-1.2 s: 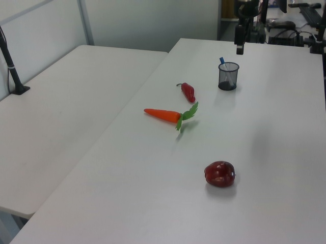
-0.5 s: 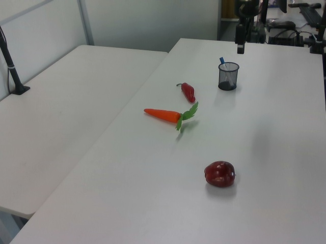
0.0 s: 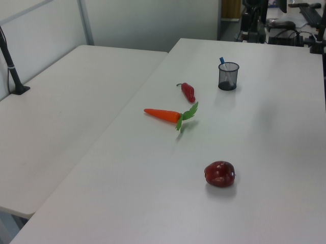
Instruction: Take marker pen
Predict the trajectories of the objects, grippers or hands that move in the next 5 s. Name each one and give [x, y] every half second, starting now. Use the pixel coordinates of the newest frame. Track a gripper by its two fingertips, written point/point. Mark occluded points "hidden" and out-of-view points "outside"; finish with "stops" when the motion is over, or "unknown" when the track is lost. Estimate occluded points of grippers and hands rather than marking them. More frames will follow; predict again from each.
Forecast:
blue and white marker pen: [227, 72] [227, 72] [227, 72] [227, 72] [227, 72] [226, 67] [227, 56] [229, 47] [231, 69] [236, 102] [236, 125]
gripper: [253, 30]/[246, 40] [243, 35]/[233, 43] [228, 49]/[220, 54] [224, 57]/[217, 61] [221, 60]/[217, 62] [220, 60]/[218, 61] [221, 42]/[219, 43] [224, 28]/[222, 29] [220, 56]/[217, 58] [221, 88]/[220, 91] [221, 120]/[220, 123]

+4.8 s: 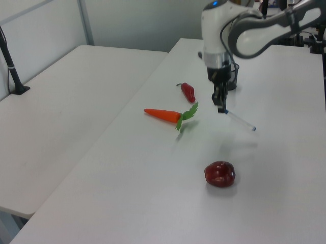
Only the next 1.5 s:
blue and white marker pen: [238, 119] [234, 130] [232, 137] [231, 138]
gripper: [223, 106]/[221, 109] [219, 122]/[218, 124] [217, 111]/[212, 123] [222, 84]/[217, 97]

